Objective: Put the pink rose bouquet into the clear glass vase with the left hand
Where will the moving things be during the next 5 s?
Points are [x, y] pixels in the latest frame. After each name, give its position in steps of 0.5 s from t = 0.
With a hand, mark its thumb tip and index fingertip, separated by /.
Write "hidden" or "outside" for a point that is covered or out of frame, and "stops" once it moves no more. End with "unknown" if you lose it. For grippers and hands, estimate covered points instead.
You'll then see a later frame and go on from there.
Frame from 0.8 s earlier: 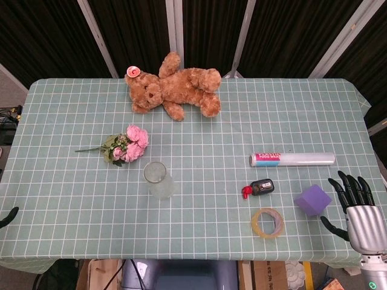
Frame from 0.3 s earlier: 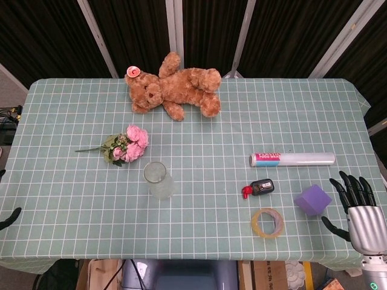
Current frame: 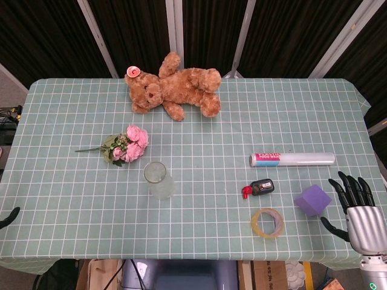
pink rose bouquet: [123, 146] [123, 146] [123, 146] [123, 146] [123, 146] [123, 146] [125, 146] [126, 145] [116, 137] [107, 127] [112, 122]
left robot hand: [19, 208]/[0, 170] [24, 200]/[8, 161] [55, 180]/[46, 140] [84, 164]/[81, 125] [106, 161]/[106, 126] [119, 160]/[120, 131] [123, 156]/[126, 133] [123, 152]/[127, 133] [110, 147]/[110, 128] [99, 144]/[96, 124] [108, 146]/[102, 125]

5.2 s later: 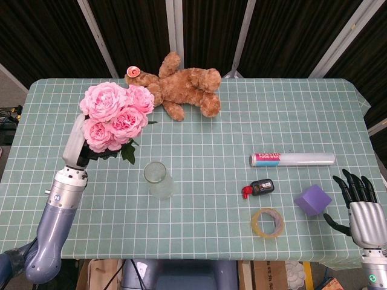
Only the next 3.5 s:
pink rose bouquet: [117, 121] [138, 133] [147, 144] [151, 149] [151, 157] [156, 162] [163, 167] [163, 167]
left robot hand: [114, 147]/[107, 126] [132, 159]/[127, 135] [139, 170]/[136, 145] [142, 172]/[139, 148] [144, 177]/[142, 154] [148, 184]/[145, 152] [143, 189]/[140, 139] [99, 188]/[93, 139]

